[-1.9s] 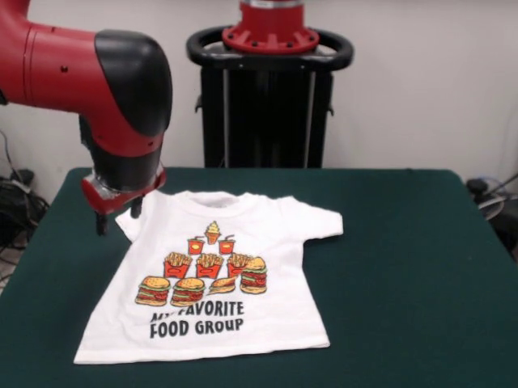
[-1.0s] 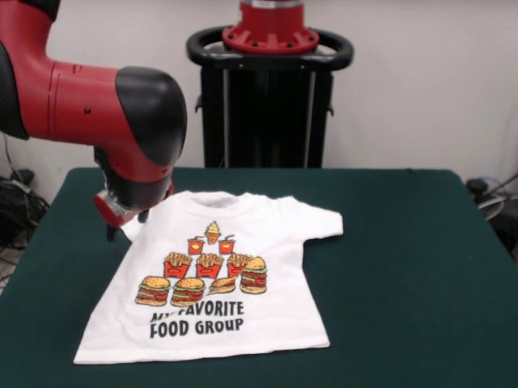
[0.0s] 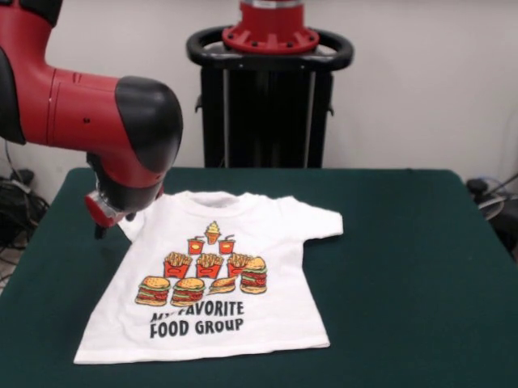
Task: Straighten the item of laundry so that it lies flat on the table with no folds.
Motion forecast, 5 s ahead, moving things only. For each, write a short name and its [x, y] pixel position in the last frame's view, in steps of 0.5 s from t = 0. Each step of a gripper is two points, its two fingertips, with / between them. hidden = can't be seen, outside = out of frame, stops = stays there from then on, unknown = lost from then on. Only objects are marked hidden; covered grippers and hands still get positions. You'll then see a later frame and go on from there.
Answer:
gripper: [129, 218]/[110, 231] [135, 221]/[116, 234] [133, 220]/[114, 234] [127, 225]/[119, 230] [123, 227]/[123, 227] [120, 223]/[120, 223] [106, 204]/[106, 204] [94, 195]/[94, 195] [93, 192]/[93, 192] [97, 196]/[97, 196] [114, 211]/[114, 211]

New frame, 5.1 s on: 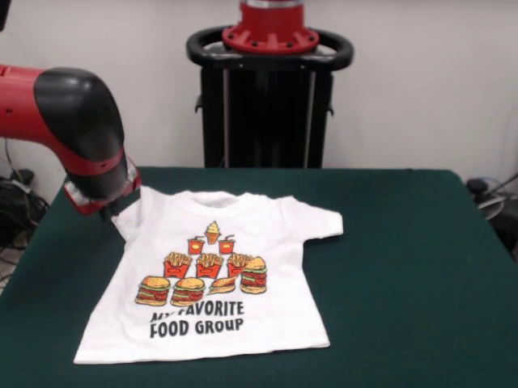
gripper: [118, 214]/[118, 214] [129, 216]/[129, 216] [128, 216]/[128, 216] [132, 217]/[132, 217] [142, 223]/[142, 223] stops

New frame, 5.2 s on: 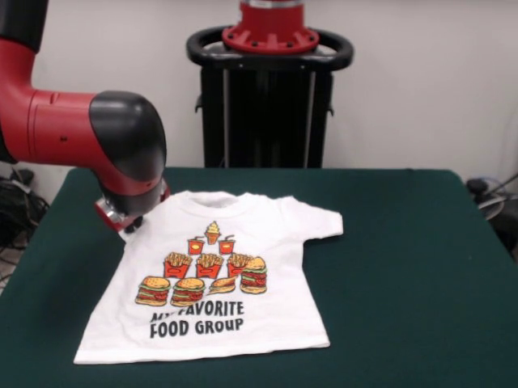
white T-shirt with fast food print: [208, 276] [208, 276] [208, 276] [208, 276] [204, 276] [197, 275] [189, 273] stops
gripper: [138, 224]/[138, 224] [137, 224]/[137, 224] [136, 224]/[136, 224] [136, 224]/[136, 224] [123, 225]/[123, 225] [95, 227]/[95, 227] [89, 228]/[89, 228] [114, 193]/[114, 193] [125, 166]/[125, 166] [124, 161]/[124, 161] [123, 177]/[123, 177]

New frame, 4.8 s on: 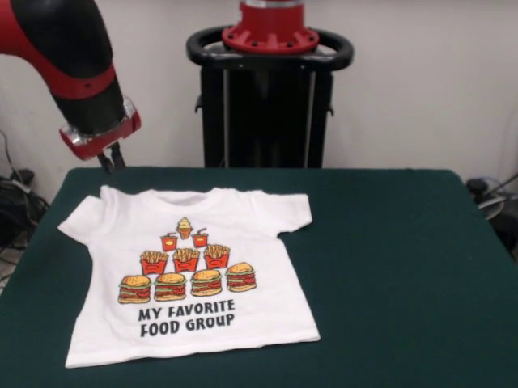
white T-shirt with fast food print: [189, 273] [189, 273] [189, 273] [189, 273] [189, 273] [189, 273] [189, 273] [188, 273] [181, 272] [173, 271] [173, 271]
gripper: [122, 165]/[122, 165] [123, 185]/[123, 185] [115, 204]/[115, 204] [96, 213]/[96, 213] [83, 221]/[83, 221] [88, 230]/[88, 230] [86, 229]/[86, 229] [80, 228]/[80, 228] [74, 228]/[74, 228] [64, 226]/[64, 226] [64, 227]/[64, 227]

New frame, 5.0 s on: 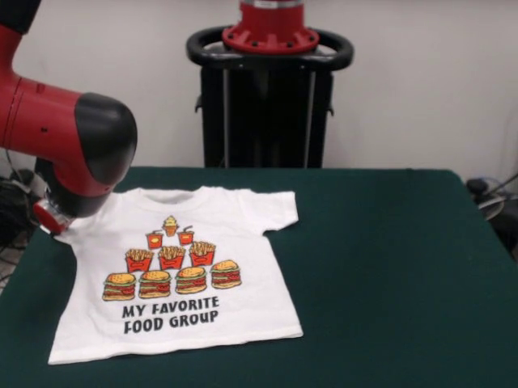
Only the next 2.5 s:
gripper: [64, 227]/[64, 227] [61, 228]/[61, 228] [54, 230]/[54, 230] [46, 237]/[46, 237] [44, 236]/[44, 236] [11, 213]/[11, 213]

